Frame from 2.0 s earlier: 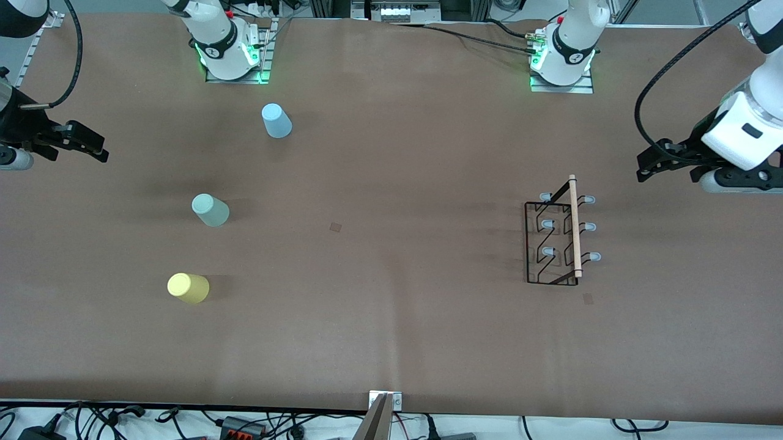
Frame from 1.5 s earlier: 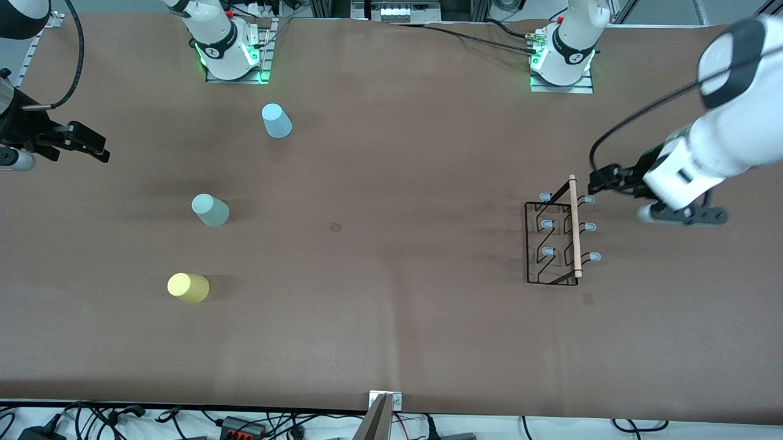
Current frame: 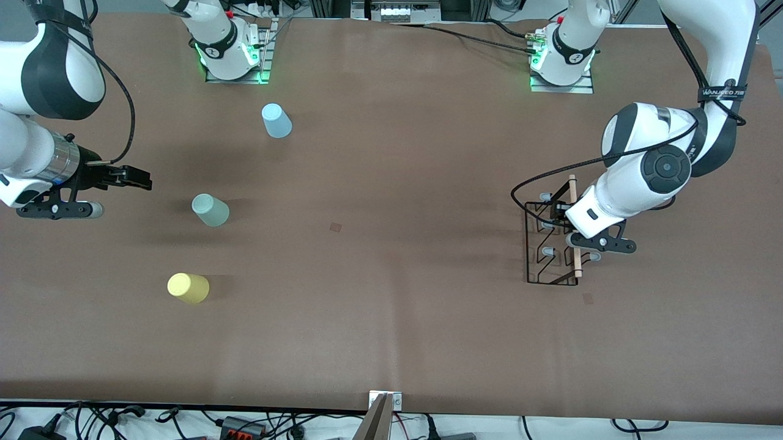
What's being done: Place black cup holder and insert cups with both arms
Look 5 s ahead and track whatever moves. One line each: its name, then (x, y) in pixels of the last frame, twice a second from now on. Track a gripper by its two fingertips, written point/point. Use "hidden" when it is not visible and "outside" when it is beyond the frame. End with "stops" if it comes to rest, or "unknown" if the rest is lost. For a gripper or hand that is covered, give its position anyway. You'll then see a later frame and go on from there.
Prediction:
black wire cup holder with wooden handle: (559, 236) (560, 236) (557, 235) (528, 227) (475, 212) (421, 199) (389, 201) stops
mint green cup: (210, 210) (210, 210) (210, 210) (210, 210) (210, 210) (210, 210) (210, 210) (208, 213) (200, 217) (206, 215) (242, 202)
robot's left gripper: (556, 219)/(583, 223) (571, 223)/(579, 224) (573, 220)/(580, 221) (537, 211)/(544, 213) (486, 197)/(493, 198) (420, 171)/(426, 172) (383, 178)/(389, 179) (380, 185)/(386, 186) (379, 188)/(385, 188) (380, 188)/(409, 187) (465, 207)/(507, 206)
robot's right gripper: (107, 186)/(147, 186) (106, 187)/(147, 187) (112, 192)/(152, 192) (151, 187)/(188, 189) (175, 199)/(209, 200) (183, 200)/(216, 201) (188, 202)/(220, 203) (193, 205)/(215, 206) (177, 208)/(200, 209) (186, 206)/(211, 206) (215, 197)/(240, 193)

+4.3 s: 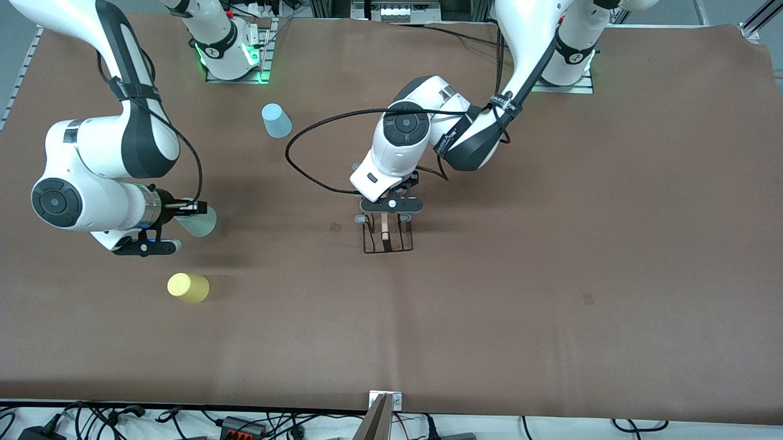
mint green cup: (194, 218) (219, 211) (264, 193) hidden hidden hidden hidden (360, 174) stops
robot's left gripper: (374, 188)/(390, 188) (412, 199)/(452, 197) (506, 206)/(549, 206) (565, 187)/(614, 190) (632, 205)/(679, 205) (641, 191)/(686, 189) stops
robot's right gripper: (177, 209)/(202, 209) (199, 203)/(224, 201) (251, 183)/(276, 179) (315, 154)/(340, 151) (342, 154)/(367, 151) (344, 158)/(367, 156) (344, 163)/(371, 161) (308, 174)/(346, 177) (202, 233)/(236, 246) (163, 267)/(197, 272) (166, 281)/(199, 281)

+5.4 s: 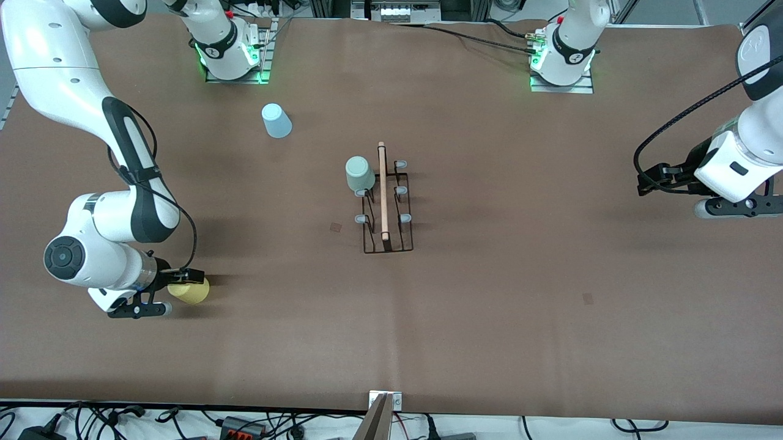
yellow cup: (188, 287) (188, 287) (189, 286) (218, 272) (287, 245) (343, 226) (357, 224) stops
robot's right gripper: (166, 282)/(199, 280) (165, 286)/(198, 284) (171, 286)/(195, 284) (188, 273)/(215, 269) (288, 233)/(316, 232) (328, 216)/(355, 217) (343, 217)/(369, 218) (346, 219)/(372, 219) (345, 220)/(373, 222) (316, 221)/(354, 225) (190, 240)/(231, 248)

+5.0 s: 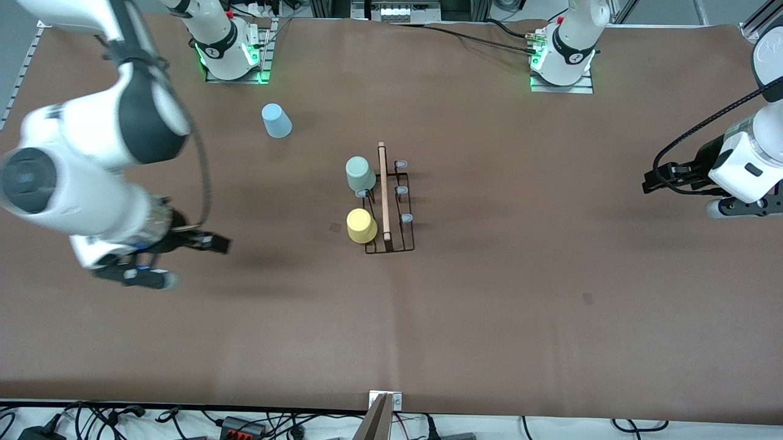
robot's left gripper: (646, 189)/(690, 186) (648, 194)/(692, 191) (647, 198)/(692, 197) (651, 200)/(695, 196) (655, 200)/(698, 196) (656, 200)/(699, 196) (666, 201)/(705, 202) (672, 209)/(711, 210) (663, 205)/(705, 200) (661, 201)/(704, 197) (661, 196)/(708, 193)
robot's right gripper: (184, 241)/(225, 249) (98, 241)/(142, 248) (37, 221)/(85, 227) (38, 209)/(87, 213) (53, 178)/(100, 182) (54, 171)/(101, 175) (50, 167)/(97, 170) stops

